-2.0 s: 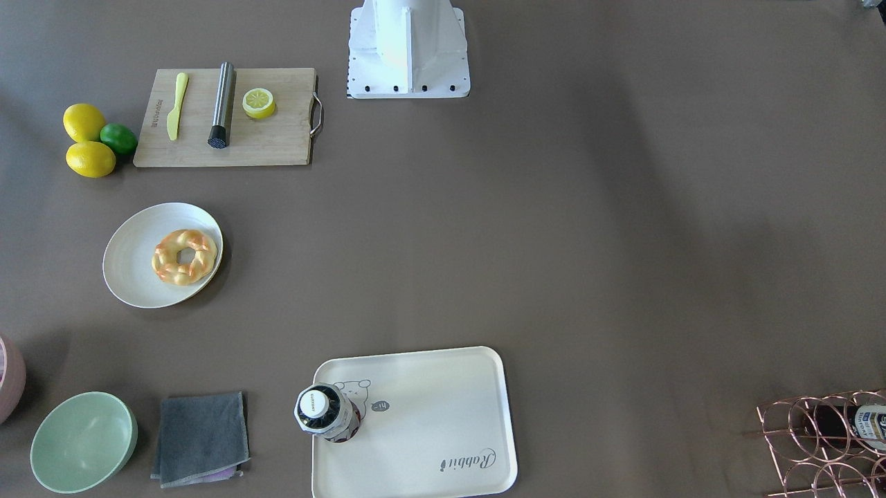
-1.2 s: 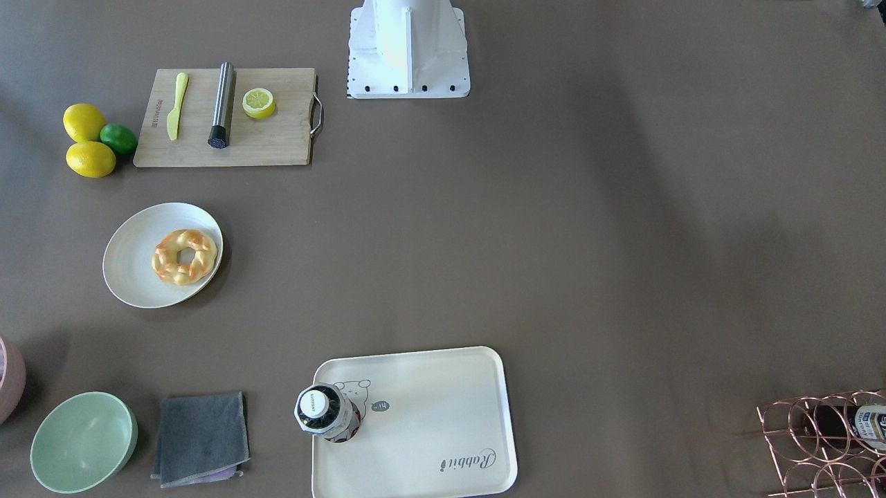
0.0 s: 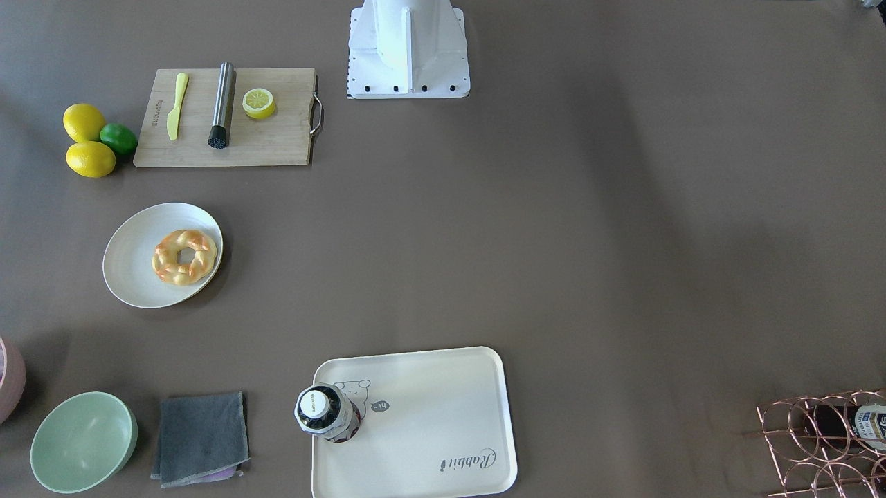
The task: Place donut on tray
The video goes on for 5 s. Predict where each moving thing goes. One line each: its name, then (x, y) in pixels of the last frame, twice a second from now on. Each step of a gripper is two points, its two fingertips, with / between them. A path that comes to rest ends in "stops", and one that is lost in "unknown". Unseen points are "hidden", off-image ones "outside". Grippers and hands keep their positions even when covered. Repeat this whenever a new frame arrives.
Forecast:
white plate: (163, 255) (163, 255) (163, 255) (163, 259) (168, 266) (194, 263) (231, 255) (295, 237) (366, 208) (409, 190) (429, 181)
golden twisted donut: (184, 257) (184, 257) (184, 257) (184, 261) (188, 267) (215, 264) (253, 258) (317, 238) (384, 214) (425, 197) (444, 189)
robot's left gripper: outside outside outside outside outside outside outside (830, 159)/(781, 152) (666, 168)/(620, 162) (558, 156)/(511, 152) (530, 155)/(485, 153)
robot's right gripper: outside (84, 245)/(38, 258) (117, 270)/(77, 280) (121, 276)/(94, 282) (116, 281)/(112, 281) (129, 275)/(127, 275) (171, 263)/(169, 263) (239, 245)/(237, 246) (319, 220)/(317, 221) (355, 190)/(352, 191) (377, 176)/(375, 177)

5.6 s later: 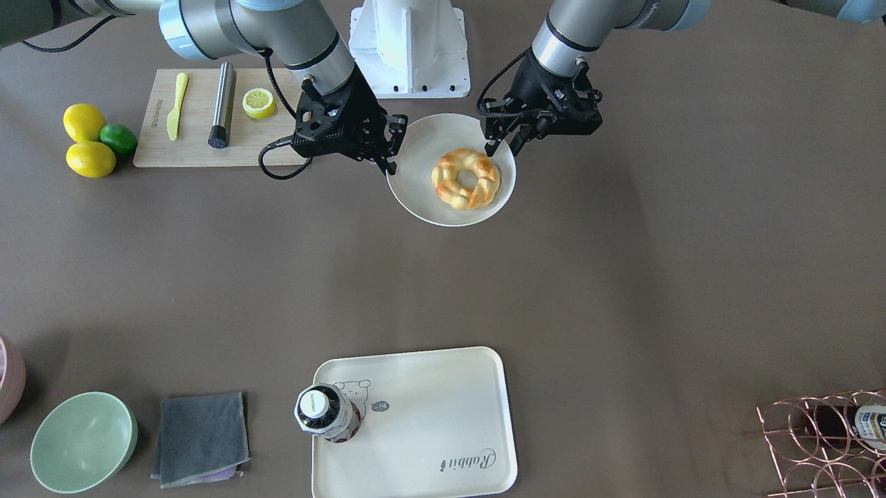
white plate: (451, 170) (448, 169) (445, 167) (441, 167) (437, 178) (455, 226) (462, 327) (464, 394) (458, 422) (452, 433) (447, 431)
golden twisted donut: (465, 178) (463, 177) (460, 175) (452, 177) (437, 195) (458, 243) (467, 342) (470, 408) (465, 436) (459, 446) (453, 443)
robot's left gripper: (512, 158)/(484, 158) (501, 159)/(490, 159) (495, 158)/(492, 158) (491, 161)/(488, 161) (488, 164)/(486, 164) (506, 207)/(504, 207) (514, 298)/(513, 299) (510, 362)/(508, 363) (499, 388)/(498, 389) (477, 381)/(475, 383) (495, 363)/(476, 381)
robot's right gripper: (393, 171)/(391, 172) (392, 174)/(389, 174) (394, 167)/(391, 167) (409, 148)/(377, 156) (405, 136)/(354, 149) (345, 143)/(295, 152) (267, 173)/(215, 181) (150, 205)/(91, 219) (56, 198)/outside (16, 196)/outside (11, 196)/outside

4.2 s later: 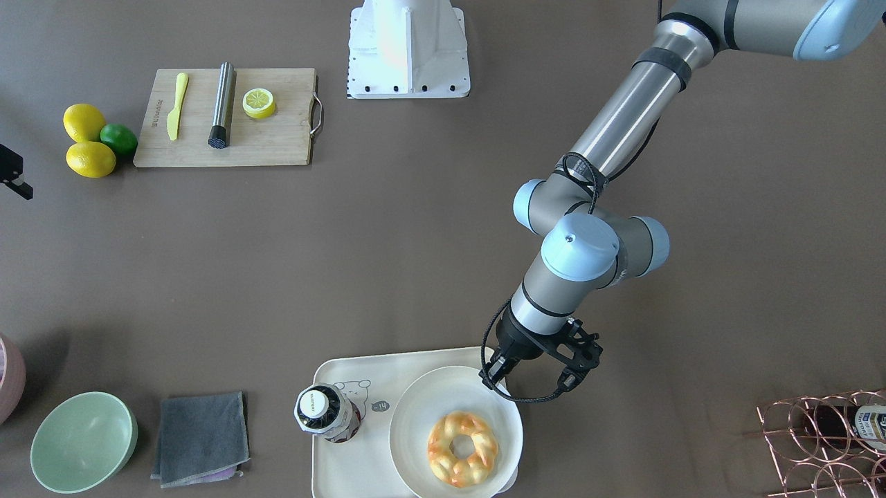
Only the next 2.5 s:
golden twisted donut: (462, 448) (456, 445) (450, 441) stops
robot's left gripper: (489, 387)/(487, 389) (475, 377)/(469, 382) (540, 332)/(510, 358) (687, 251)/(642, 260) (884, 182)/(823, 176) outside
robot's right gripper: (30, 196)/outside (12, 195)/outside (6, 197)/outside outside outside outside

